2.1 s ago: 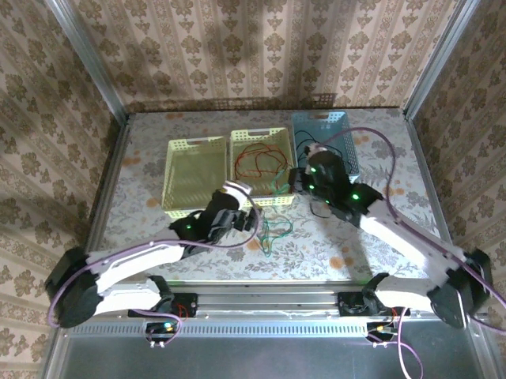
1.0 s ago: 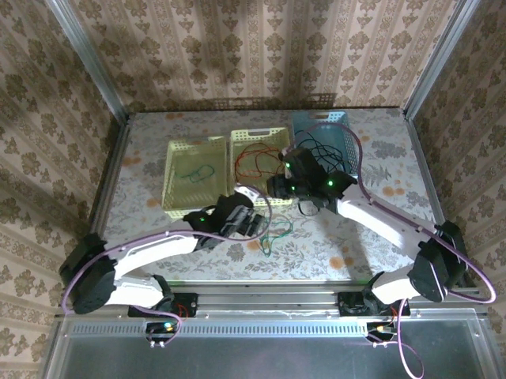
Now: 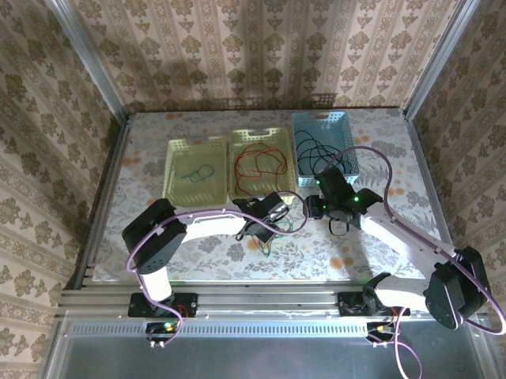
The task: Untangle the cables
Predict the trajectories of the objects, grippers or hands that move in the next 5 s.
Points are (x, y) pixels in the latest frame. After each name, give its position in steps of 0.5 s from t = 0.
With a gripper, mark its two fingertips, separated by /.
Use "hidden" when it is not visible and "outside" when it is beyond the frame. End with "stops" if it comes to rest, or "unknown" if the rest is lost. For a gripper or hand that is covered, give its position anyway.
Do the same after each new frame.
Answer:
long green cable: (273, 234) (271, 228) (270, 223) (269, 220) (270, 219) (268, 228) (269, 221) (266, 223) (260, 229) (257, 231) (252, 230)
robot's left gripper: (259, 221)/(270, 231) (266, 228)/(267, 228) (276, 211)/(276, 211) (277, 214)/(278, 215) (279, 212)/(279, 212) (276, 211)/(276, 211) (278, 210)/(278, 211) (267, 212)/(268, 212) (263, 223)/(264, 223) (259, 227)/(259, 227) (254, 232)/(254, 232)
robot's right gripper: (308, 208)/(319, 208) (309, 211)/(320, 212) (291, 219)/(301, 218) (281, 221)/(291, 220) (278, 218)/(285, 217) (282, 212)/(291, 211) (284, 211)/(293, 211) (288, 225)/(299, 223) (278, 232)/(289, 228) (266, 229)/(277, 224) (271, 228)/(277, 224)

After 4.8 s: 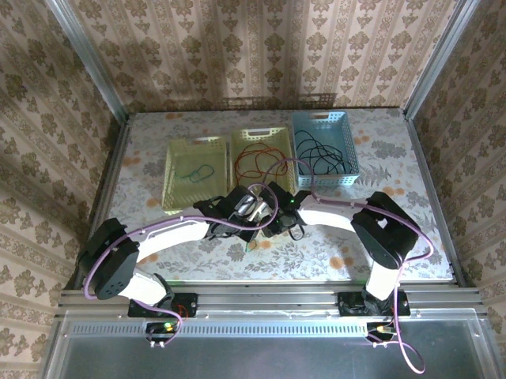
long green cable: (255, 231) (249, 228) (224, 213) (227, 219) (230, 224) (230, 221) (230, 221) (247, 209) (264, 197) (272, 188) (274, 183)
robot's left gripper: (256, 229)/(257, 229) (249, 227)/(250, 227) (223, 189)/(223, 189) (216, 185)/(217, 185) (243, 188)/(243, 188) (243, 187)/(243, 187) (245, 186)/(246, 186) (246, 186)/(246, 186) (259, 198)/(259, 198) (260, 207)/(261, 208) (214, 179)/(215, 179)
robot's right gripper: (268, 230)/(278, 224) (278, 227)/(278, 227) (309, 224)/(310, 224) (299, 229)/(307, 228) (248, 212)/(257, 207) (248, 219)/(255, 214) (245, 227)/(251, 222) (256, 212)/(256, 212) (282, 186)/(282, 186) (338, 175)/(338, 175) (370, 183)/(371, 183)

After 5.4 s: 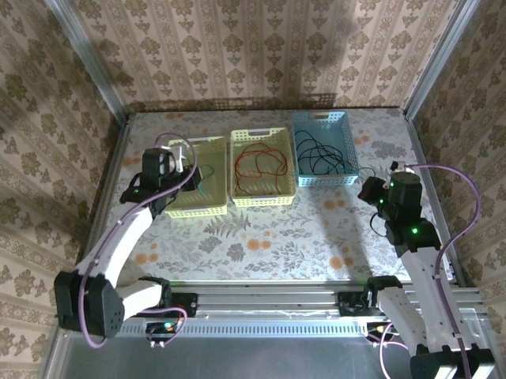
long green cable: (275, 178) (240, 183) (208, 171) (199, 174) (198, 179) (200, 183) (202, 182) (202, 181) (202, 178) stops
robot's left gripper: (197, 173)/(199, 172) (161, 168)/(188, 160) (143, 193)/(170, 179) (143, 194)/(170, 180) (146, 195)/(173, 180) (151, 196)/(177, 182) (154, 193)/(181, 181) (111, 213)/(142, 200) (126, 204)/(154, 194) (130, 190)/(158, 181) (144, 177)/(172, 173)
robot's right gripper: (368, 180)/(369, 180) (299, 170)/(300, 170) (246, 149)/(246, 149) (232, 162)/(232, 162) (222, 171)/(223, 171) (212, 169)/(224, 165) (240, 164)/(254, 159) (346, 198)/(378, 199) (357, 189)/(386, 195) (343, 176)/(370, 177) (339, 176)/(366, 176)

